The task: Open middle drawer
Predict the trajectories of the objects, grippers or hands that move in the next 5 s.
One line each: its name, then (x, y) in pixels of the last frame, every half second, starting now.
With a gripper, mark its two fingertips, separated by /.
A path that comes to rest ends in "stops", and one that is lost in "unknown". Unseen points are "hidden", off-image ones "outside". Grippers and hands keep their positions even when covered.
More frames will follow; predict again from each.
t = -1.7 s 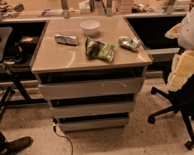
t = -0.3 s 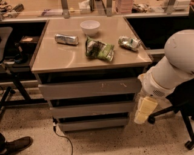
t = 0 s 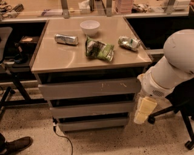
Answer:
robot gripper: (138, 77)/(137, 122) (132, 87)/(129, 128) (128, 93)/(124, 130) (124, 96)/(119, 131) (120, 100)/(115, 131) (121, 103)/(114, 132) (120, 102)/(114, 129) (119, 100)/(113, 126) (119, 99)/(112, 124) (118, 101)/(112, 126) (117, 102)/(111, 128)

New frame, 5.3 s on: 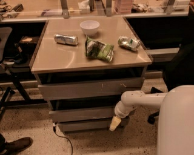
gray wooden drawer: (92, 108) (93, 111) (94, 114) (94, 114) (94, 114) (94, 114) (94, 114) (94, 114) (94, 119) stops
robot gripper: (117, 105)/(112, 130) (120, 110)/(114, 135) (126, 117)/(119, 145) (125, 114)/(117, 143) (120, 109)/(113, 137) (116, 107)/(110, 135) (114, 111)/(108, 139) (114, 113)/(108, 140) (121, 120)/(115, 149) (121, 120)/(115, 149) (119, 119)/(114, 147)

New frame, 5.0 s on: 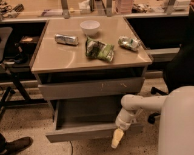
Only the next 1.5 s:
gray wooden drawer: (94, 119) (94, 120) (95, 123) (95, 126)
robot gripper: (119, 119)/(114, 147) (121, 123)/(116, 150) (128, 128)/(122, 154) (133, 133)/(127, 154)

